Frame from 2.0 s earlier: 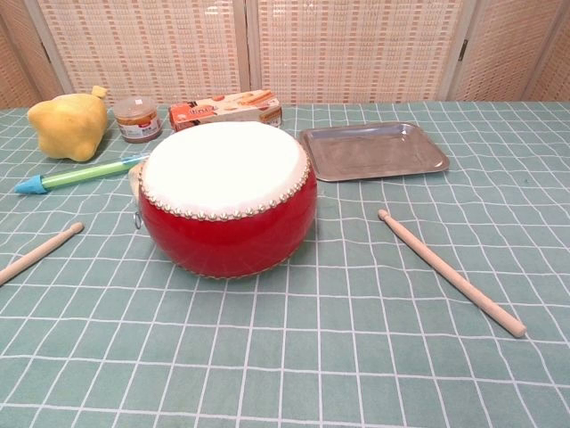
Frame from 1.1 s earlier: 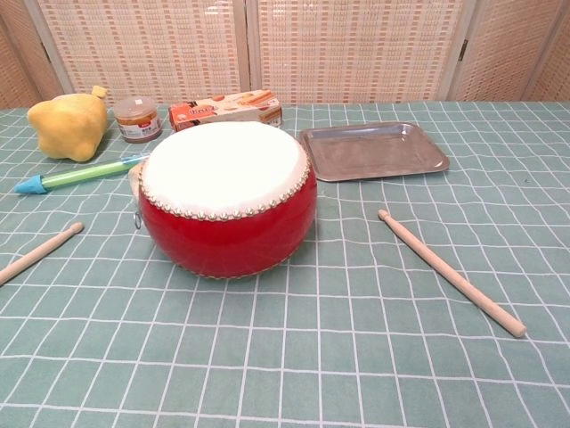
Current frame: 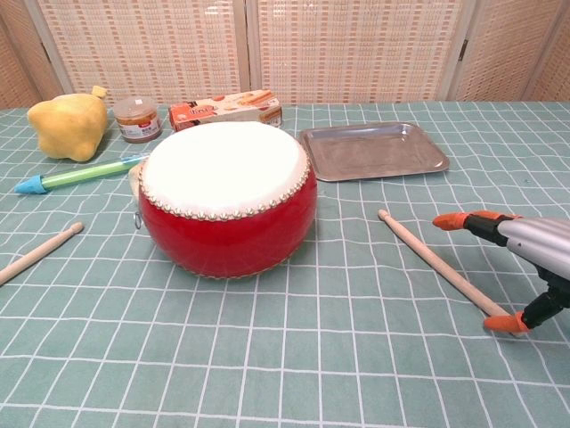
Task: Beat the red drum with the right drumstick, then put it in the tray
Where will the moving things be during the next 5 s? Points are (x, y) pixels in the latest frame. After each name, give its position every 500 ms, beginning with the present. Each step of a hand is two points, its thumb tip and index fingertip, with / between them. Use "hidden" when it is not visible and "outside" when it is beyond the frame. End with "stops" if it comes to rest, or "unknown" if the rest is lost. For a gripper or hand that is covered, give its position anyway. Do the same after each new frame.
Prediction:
wooden drumstick: (452, 273) (457, 257) (475, 240) (476, 237) (472, 236) (463, 233) (450, 207) (449, 154) (449, 143) (444, 156) (452, 158)
right robot hand: (485, 323)/(434, 222) (517, 293)/(474, 200) (509, 246)/(479, 185) (457, 233)/(441, 204) (433, 232)/(422, 212) (429, 234)/(420, 218) (426, 207)/(419, 190) (442, 145)/(435, 134) (455, 123)/(446, 117) (451, 134)/(441, 130) (447, 141)/(439, 135)

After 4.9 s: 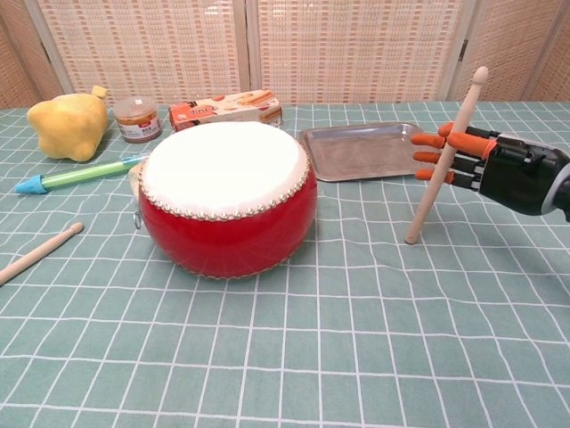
wooden drumstick: (447, 155) (473, 168) (465, 165) (449, 164) (422, 174) (432, 148) (414, 118) (344, 109) (302, 124) (297, 106) (292, 86)
right robot hand: (449, 138)/(440, 132) (441, 150)/(436, 145) (415, 180)/(412, 172) (395, 194)/(398, 184) (377, 205)/(394, 195) (389, 180)/(401, 175) (387, 157)/(397, 151) (360, 140)/(356, 124) (346, 144)/(331, 123) (336, 125)/(322, 103) (330, 109)/(319, 87)

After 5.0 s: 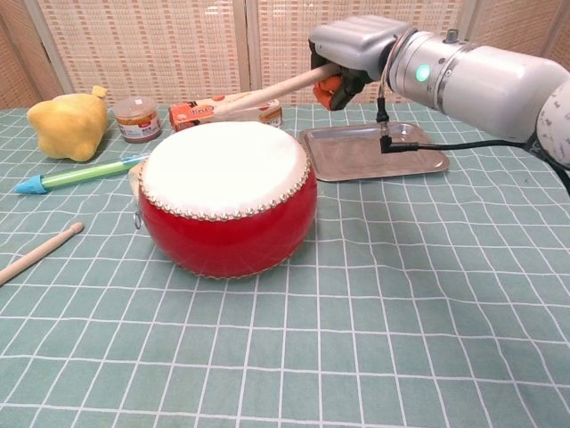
wooden drumstick: (292, 86) (297, 94) (309, 118) (300, 89) (299, 83) (298, 82) (295, 85) (325, 66) (378, 84) (374, 108) (376, 114)
right robot hand: (330, 109)/(319, 87) (333, 117)/(321, 95) (348, 140)/(336, 118) (339, 113)/(327, 91) (337, 108)/(326, 85) (336, 107)/(324, 85) (333, 110)/(322, 87) (358, 96)/(349, 74) (405, 113)/(399, 93) (399, 135)/(395, 117) (401, 142)/(398, 123)

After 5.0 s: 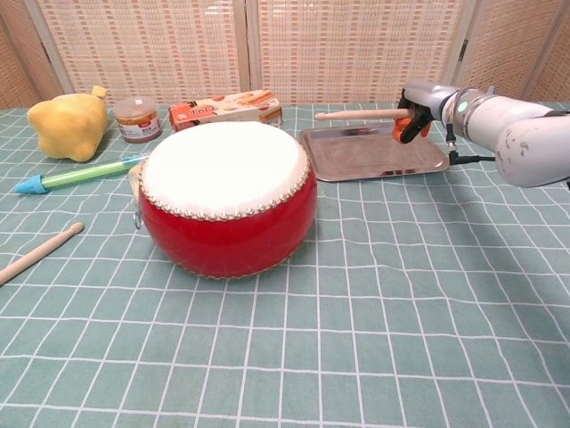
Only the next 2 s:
wooden drumstick: (376, 114) (377, 139) (380, 137) (402, 159) (407, 165)
right robot hand: (401, 142)/(398, 123) (396, 149)/(390, 97) (393, 125)/(384, 77) (443, 99)/(425, 49) outside

